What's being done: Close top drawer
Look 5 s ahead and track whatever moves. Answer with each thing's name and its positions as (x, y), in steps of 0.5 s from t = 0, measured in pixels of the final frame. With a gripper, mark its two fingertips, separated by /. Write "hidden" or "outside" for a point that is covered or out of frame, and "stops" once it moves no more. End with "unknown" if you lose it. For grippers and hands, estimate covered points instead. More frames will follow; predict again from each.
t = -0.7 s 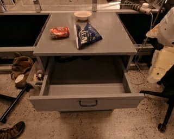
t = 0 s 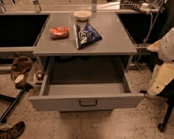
gray drawer with black handle: (86, 83) (86, 83) (86, 83) (86, 83) (86, 83) (86, 83) (86, 83) (86, 83) (86, 77) (86, 71) (86, 71)
white robot gripper: (147, 48)/(151, 94) (145, 61)/(150, 105) (143, 74)/(148, 116) (143, 81)/(148, 122) (141, 98)/(147, 138) (137, 105)/(146, 138) (128, 106)/(138, 138) (117, 103)/(127, 137) (103, 94)/(114, 128) (94, 87)/(105, 118) (97, 86)/(107, 116)

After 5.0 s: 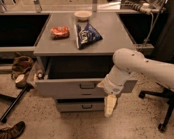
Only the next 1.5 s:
gray drawer with black handle: (86, 71) (86, 68) (86, 64) (86, 60)
white robot gripper: (97, 86)/(107, 116) (97, 80)/(107, 108) (95, 73)/(105, 97) (93, 68)/(103, 89)

